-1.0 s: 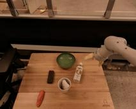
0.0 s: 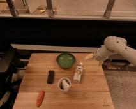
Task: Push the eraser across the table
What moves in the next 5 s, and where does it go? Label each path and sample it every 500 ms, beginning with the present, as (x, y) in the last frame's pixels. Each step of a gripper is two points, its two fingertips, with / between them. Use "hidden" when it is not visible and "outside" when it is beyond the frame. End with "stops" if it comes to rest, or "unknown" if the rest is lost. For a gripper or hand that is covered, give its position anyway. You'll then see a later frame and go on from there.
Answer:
black eraser: (51, 77) (51, 77) (51, 77) (51, 77) (51, 77) (51, 77) (51, 77) (51, 77) (51, 77) (50, 77) (48, 78)
robot's right gripper: (85, 61)/(98, 66) (85, 61)/(98, 66) (89, 62)/(94, 64) (86, 63)/(86, 63) (76, 63)/(76, 63) (65, 67)/(66, 67) (66, 68)/(66, 68) (60, 73)/(60, 73) (57, 74)/(58, 74) (55, 77)/(56, 77) (52, 78)/(53, 77)

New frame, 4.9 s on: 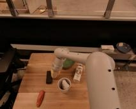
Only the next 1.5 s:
black eraser: (49, 77) (43, 79) (39, 81) (36, 82)
robot's right gripper: (53, 78)/(54, 78) (46, 78)/(47, 78) (42, 80)/(43, 80) (38, 81)/(39, 81)

